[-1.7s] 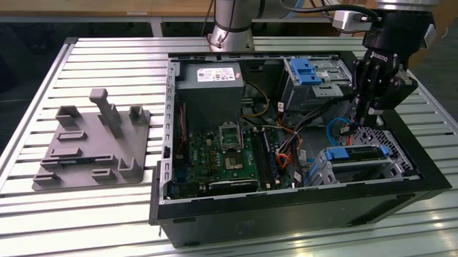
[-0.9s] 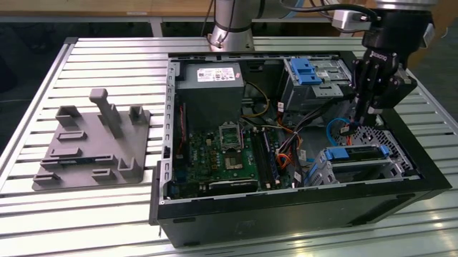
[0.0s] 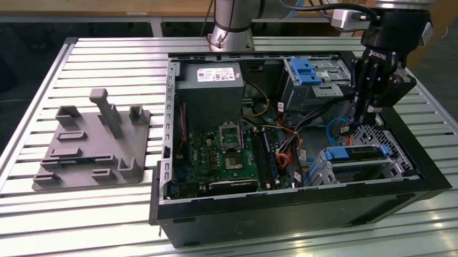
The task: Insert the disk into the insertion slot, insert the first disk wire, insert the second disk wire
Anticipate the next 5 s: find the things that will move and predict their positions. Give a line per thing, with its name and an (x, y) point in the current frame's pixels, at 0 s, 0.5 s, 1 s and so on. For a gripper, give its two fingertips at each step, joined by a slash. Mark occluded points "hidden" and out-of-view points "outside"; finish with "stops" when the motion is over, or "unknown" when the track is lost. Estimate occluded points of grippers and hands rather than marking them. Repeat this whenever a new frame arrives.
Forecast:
gripper: (358, 120)/(365, 125) (359, 121)/(363, 124) (360, 122)/(362, 124) (360, 122)/(362, 124) (359, 122)/(361, 124) (359, 122)/(361, 123) (357, 122)/(359, 123) (360, 122)/(361, 123) (361, 122)/(363, 124) (363, 126)/(365, 127) (363, 127)/(365, 129)

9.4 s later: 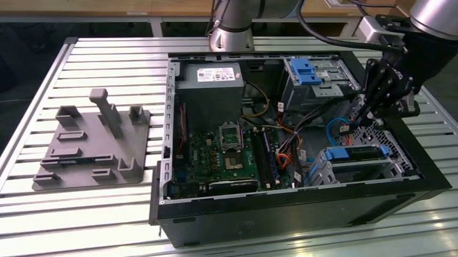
gripper: (360, 123)/(361, 125) (362, 122)/(363, 125) (363, 125)/(364, 128) (365, 126)/(366, 129) (366, 128)/(367, 132) (368, 131)/(369, 134) stops

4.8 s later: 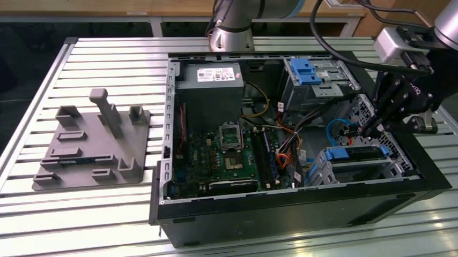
gripper: (368, 133)/(370, 136) (368, 134)/(370, 137) (368, 134)/(370, 137) (369, 135)/(370, 138) (370, 137)/(372, 140) (371, 139)/(373, 142) (371, 140)/(373, 143) stops

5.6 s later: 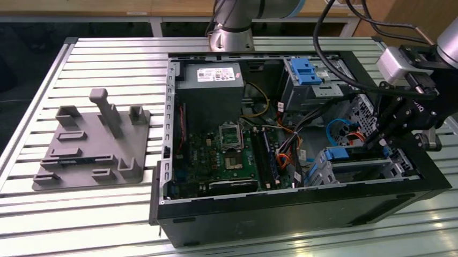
gripper: (370, 147)/(372, 150) (370, 147)/(372, 151) (370, 147)/(372, 151) (370, 147)/(372, 151) (370, 148)/(371, 151) (370, 148)/(371, 151) (370, 149)/(371, 153) (370, 150)/(371, 154) (371, 146)/(375, 154) (373, 135)/(382, 154) (375, 128)/(388, 154)

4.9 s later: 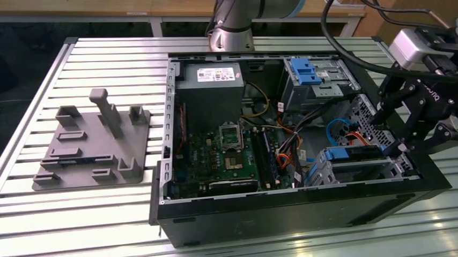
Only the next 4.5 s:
gripper: (375, 129)/(388, 154) (375, 127)/(389, 155) (375, 127)/(389, 155) (375, 127)/(389, 155) (375, 127)/(390, 155) (378, 121)/(394, 149) (375, 114)/(390, 140) (369, 107)/(384, 131) (365, 102)/(379, 126) (363, 103)/(378, 126)

